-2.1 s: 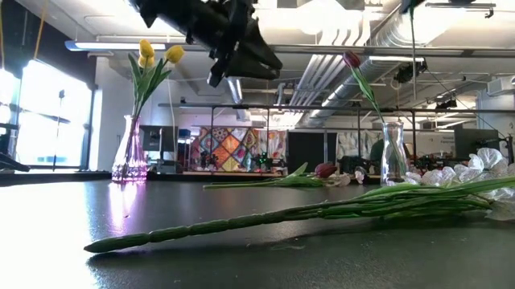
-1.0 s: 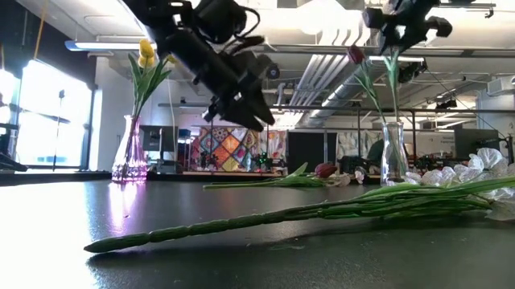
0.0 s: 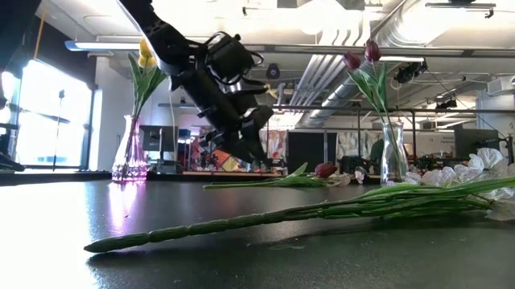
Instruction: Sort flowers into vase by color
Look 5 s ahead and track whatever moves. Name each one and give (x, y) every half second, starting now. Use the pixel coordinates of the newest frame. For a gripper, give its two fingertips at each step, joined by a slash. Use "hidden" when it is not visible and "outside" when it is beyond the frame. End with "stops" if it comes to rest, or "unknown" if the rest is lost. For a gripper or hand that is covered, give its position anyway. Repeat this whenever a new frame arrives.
dark red tulip: (285, 179) (285, 179) (285, 179) (285, 179) (285, 179) (283, 180) (282, 180) (284, 180) (292, 167) (307, 121) hidden
left gripper: (253, 163)/(268, 163) (278, 147)/(291, 144) (282, 178)/(291, 176) (273, 178)/(280, 177) (260, 180)/(266, 179) (246, 184)/(252, 185) (247, 185)/(254, 188) (247, 185)/(253, 188) (249, 173)/(253, 173) (270, 126)/(274, 125) outside

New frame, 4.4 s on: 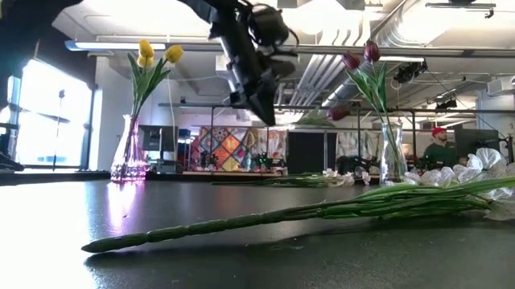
dark red tulip: (307, 121) hidden hidden hidden hidden hidden hidden hidden (403, 64) (389, 74) (387, 98)
left gripper: (270, 126)/(274, 125) outside outside outside outside outside outside outside (282, 57)/(286, 54) (279, 59)/(283, 57) (278, 59)/(282, 56)
right gripper: outside outside outside outside outside outside outside outside (401, 51)/(406, 51) (385, 60)/(390, 61) (377, 66)/(398, 67)

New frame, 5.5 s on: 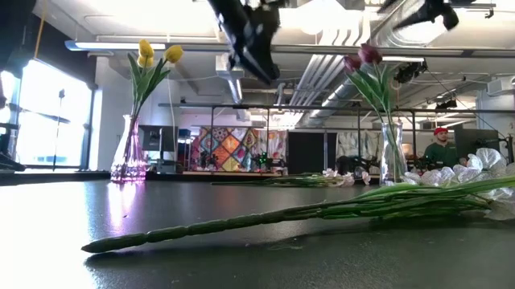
left gripper: (269, 84)/(276, 79) (267, 153)/(273, 150) (263, 172)/(267, 171) (257, 179)/(261, 179) (229, 183)/(233, 184) (230, 185)/(233, 186) (230, 149)/(233, 149) (230, 113)/(233, 113) (238, 122)/(242, 121) (232, 163)/(236, 163) (223, 184)/(228, 185)

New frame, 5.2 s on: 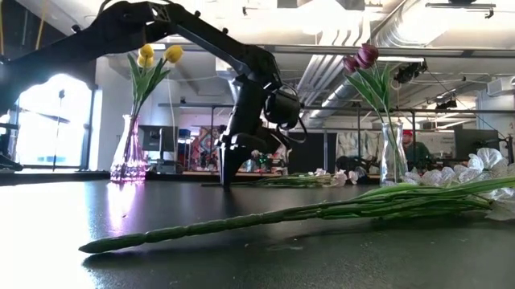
white flower bunch: (293, 180) (296, 173) (299, 163) (288, 169) (278, 181) (280, 180) (282, 180) (280, 181) (286, 172) hidden hidden
left gripper: (223, 186)/(227, 188) (226, 170)/(228, 171) (230, 126)/(232, 126) (236, 103)/(239, 103) (241, 136)/(246, 137) (238, 177)/(244, 179) (241, 184)/(245, 186) (241, 186)/(245, 187) (242, 171)/(245, 171) outside outside

